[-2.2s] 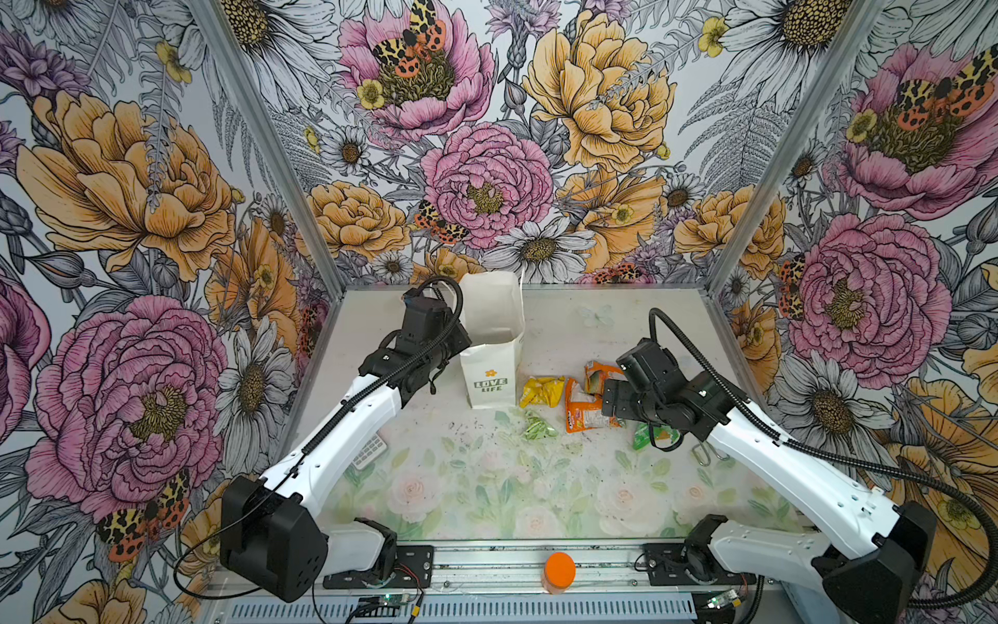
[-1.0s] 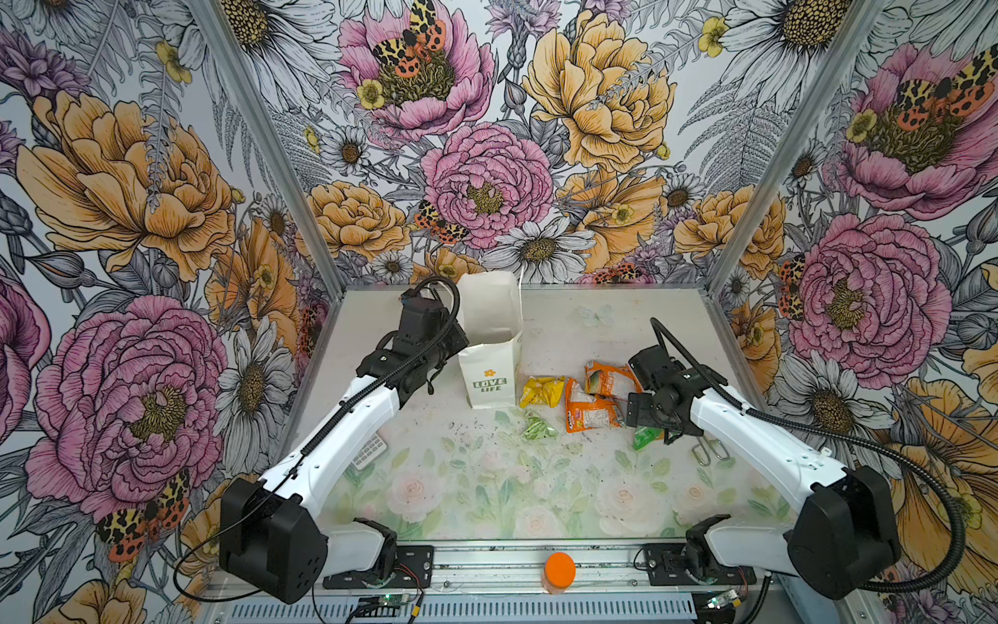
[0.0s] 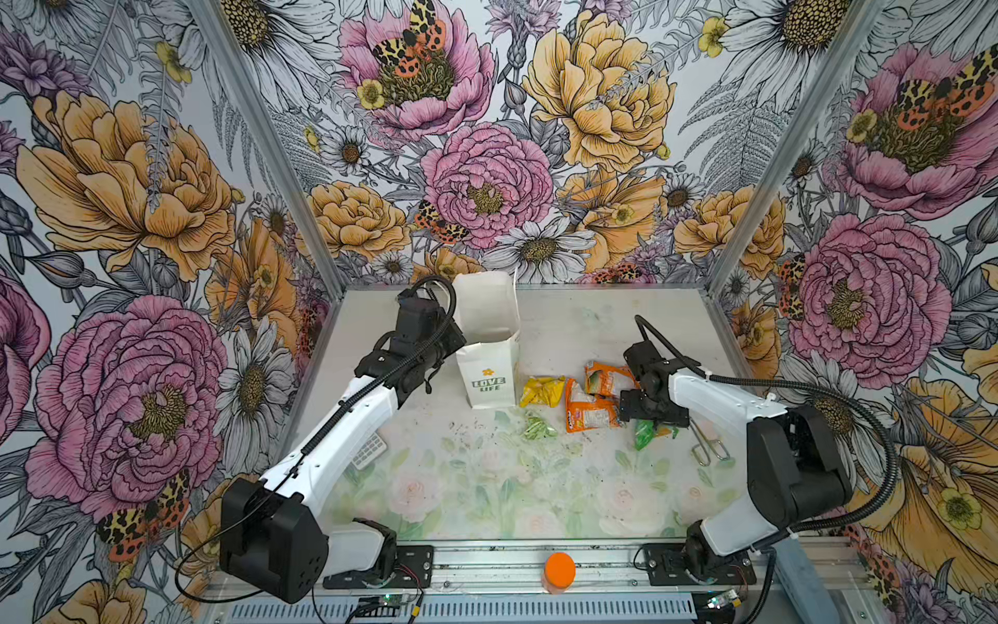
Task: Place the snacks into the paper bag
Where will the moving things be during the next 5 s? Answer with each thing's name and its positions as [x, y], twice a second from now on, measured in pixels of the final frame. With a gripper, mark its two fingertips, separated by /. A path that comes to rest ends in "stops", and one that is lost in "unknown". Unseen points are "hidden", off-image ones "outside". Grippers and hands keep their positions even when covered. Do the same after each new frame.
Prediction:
green snack packet: [652, 432] [649, 429] [647, 423] [647, 393] [646, 343] [607, 292] [550, 262] [496, 262] [482, 276] [482, 292] [483, 303]
robot's right gripper: [629, 416]/[671, 420] [633, 422]/[662, 424] [639, 417]/[659, 420] [642, 395]/[661, 399] [639, 346]/[657, 351] [604, 292]/[622, 294] [536, 258]/[555, 258] [489, 264]/[507, 264] [477, 277]/[494, 276] [476, 293]/[494, 292] [478, 308]/[496, 305]

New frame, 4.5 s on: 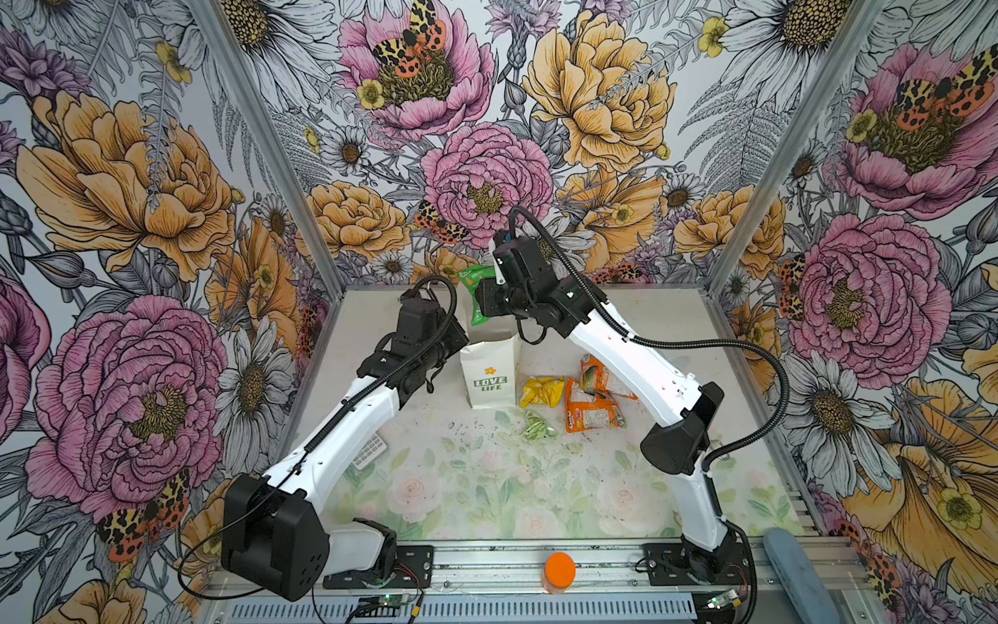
green snack packet: [482, 292] [483, 303] [483, 307] [483, 308] [483, 312] [483, 318] [486, 325] stops
robot's right gripper: [476, 293]/[494, 292] [478, 308]/[496, 305] [481, 305]/[501, 302] [480, 307]/[501, 304] [480, 312]/[501, 309] [476, 317]/[503, 313] [478, 323]/[509, 317] [487, 312]/[522, 304] [508, 321]/[546, 309] [545, 333]/[586, 324] [581, 345]/[626, 346]

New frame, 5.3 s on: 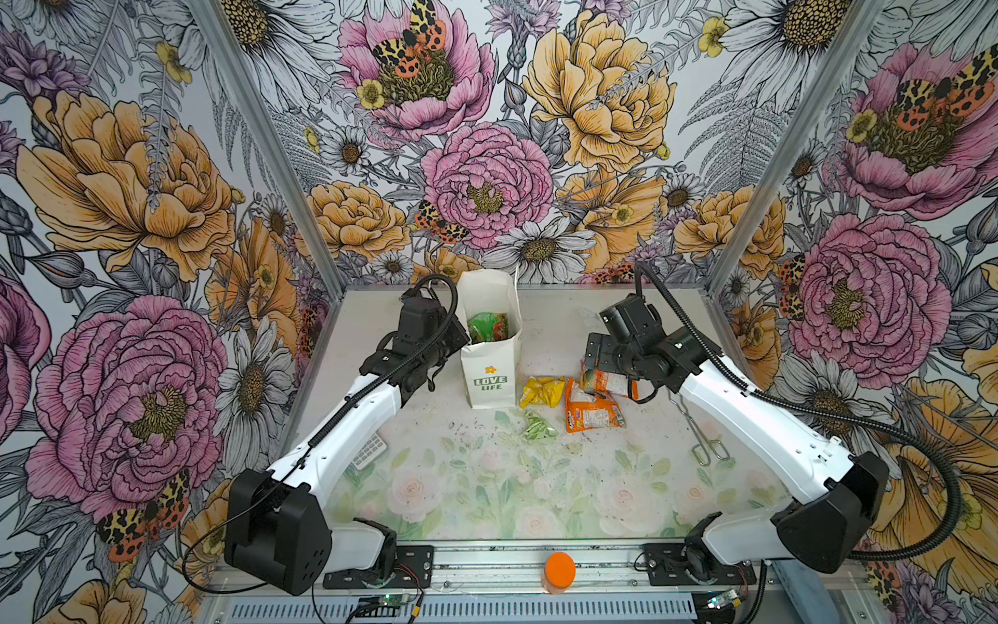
robot's right gripper: [591, 350]/[636, 358] [608, 348]/[647, 370] [619, 351]/[651, 382] [609, 355]/[636, 387] [600, 363]/[625, 394] [593, 365]/[617, 395] [596, 365]/[618, 390] [602, 362]/[624, 384] [598, 362]/[624, 387] stops

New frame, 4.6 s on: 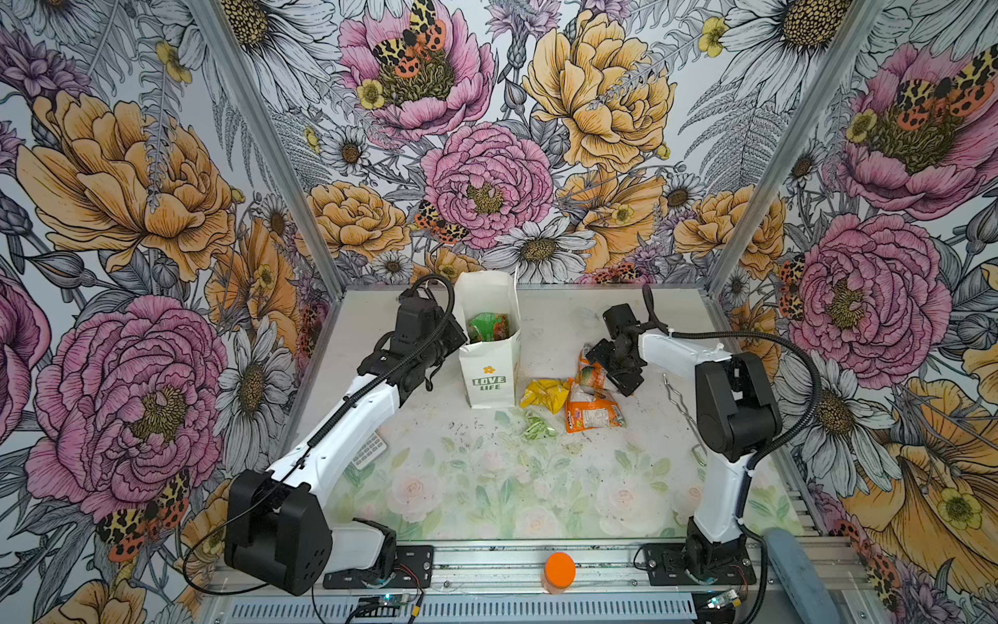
orange and yellow snack packet: [602, 370] [601, 367] [600, 365] [602, 364] [603, 361] [605, 342] [609, 293] [581, 259] [546, 255] [520, 261] [495, 266]
robot's right gripper: [594, 364]/[620, 389] [593, 364]/[618, 387] [599, 368]/[611, 378] [602, 370]/[608, 374] [603, 371]/[609, 374] [603, 352]/[609, 355] [614, 301]/[620, 303] [578, 270]/[585, 269] [519, 283]/[527, 280] [505, 273]/[513, 269] [498, 280]/[505, 275]

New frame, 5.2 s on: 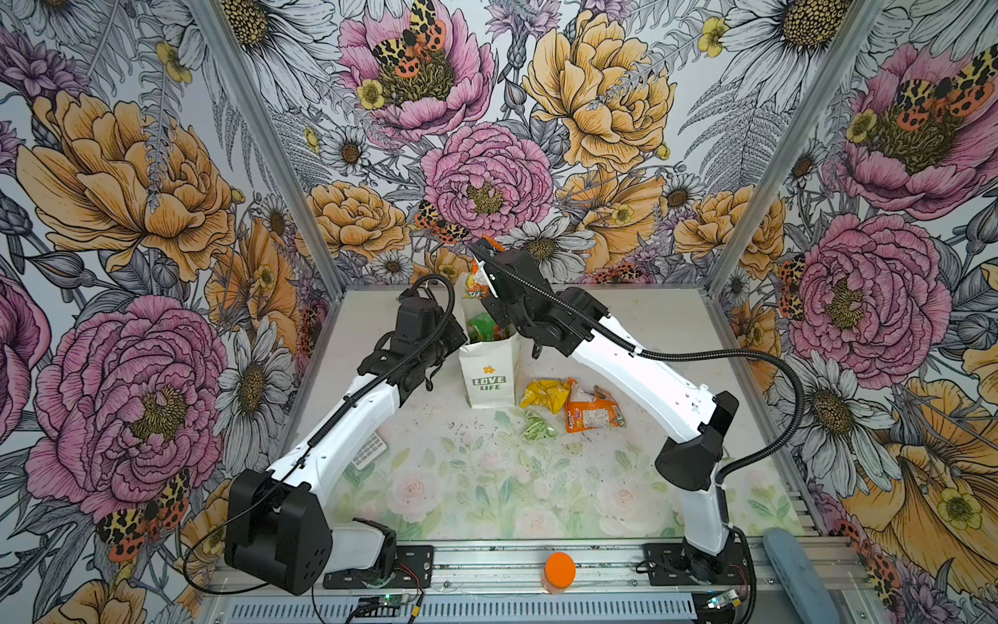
orange and yellow snack packet: [491, 275] [490, 289] [488, 312] [487, 324] stops
robot's right gripper: [499, 285]/[506, 280] [501, 295]/[507, 290] [499, 307]/[504, 301] [497, 313]/[508, 301] [495, 311]/[509, 297] [501, 308]/[528, 287] [520, 324]/[556, 301] [554, 340]/[601, 326] [590, 360]/[637, 364] [563, 372]/[603, 385] [577, 376]/[610, 405]

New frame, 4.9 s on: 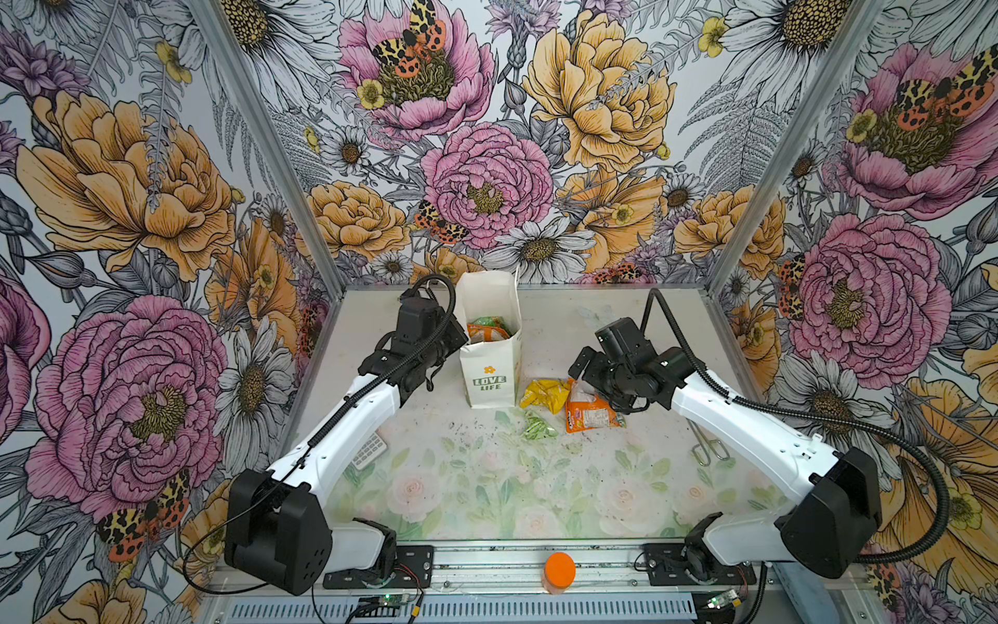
orange and white snack packet: [593, 410] [593, 410] [593, 410] [593, 410] [593, 410] [593, 410] [593, 410] [594, 407] [600, 393] [603, 354] [579, 292]
robot's right gripper: [570, 370]/[605, 395] [592, 378]/[618, 415] [601, 381]/[620, 422] [600, 380]/[614, 421] [589, 388]/[603, 427] [584, 394]/[598, 431] [582, 393]/[596, 430] [586, 398]/[596, 419] [601, 389]/[608, 401] [608, 346]/[616, 354] [590, 281]/[598, 285]

